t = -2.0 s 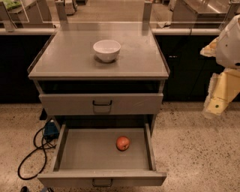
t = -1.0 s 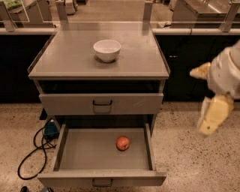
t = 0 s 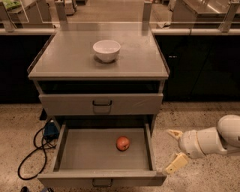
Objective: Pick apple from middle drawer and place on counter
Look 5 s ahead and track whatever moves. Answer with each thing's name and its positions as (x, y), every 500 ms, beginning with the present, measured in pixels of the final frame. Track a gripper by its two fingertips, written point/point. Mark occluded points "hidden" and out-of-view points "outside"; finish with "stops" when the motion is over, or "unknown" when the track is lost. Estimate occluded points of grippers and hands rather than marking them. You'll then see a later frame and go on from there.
robot gripper: (164, 172)/(167, 131) (154, 168)/(164, 131) (144, 164)/(161, 132) (143, 162)/(163, 131) (142, 161)/(158, 130) (139, 159)/(151, 128) (133, 159)/(144, 126) (121, 159)/(135, 127) (117, 159)/(131, 126) (117, 155)/(135, 127) (121, 150)/(143, 128)

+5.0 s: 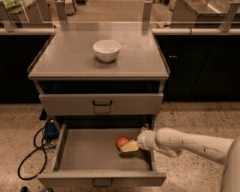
red apple: (123, 143) (123, 143) (123, 143) (122, 143) (121, 143) (117, 145) (118, 145) (119, 146) (125, 145) (125, 141) (125, 138)
robot gripper: (121, 150)/(143, 128) (118, 151)/(139, 129) (112, 154)/(133, 131) (111, 154)/(130, 133) (109, 155)/(126, 135) (111, 151)/(122, 138) (111, 150)/(123, 138) (113, 151)/(124, 139) (118, 151)/(130, 137) (117, 148)/(130, 133) (117, 145)/(129, 130)

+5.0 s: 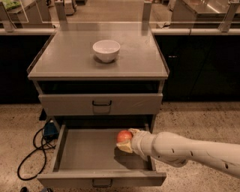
red apple: (125, 138) (126, 133) (125, 124) (126, 110) (136, 91) (145, 72) (147, 63) (142, 67) (141, 68) (143, 62) (140, 55)
robot gripper: (117, 145)/(129, 130) (117, 141)/(131, 124) (115, 133)/(131, 113) (116, 121)/(133, 99) (125, 102)/(143, 79) (134, 83)/(152, 60) (137, 73)/(155, 51) (133, 74)/(148, 58) (132, 74)/(146, 59) (134, 67)/(148, 54) (132, 60)/(145, 48)

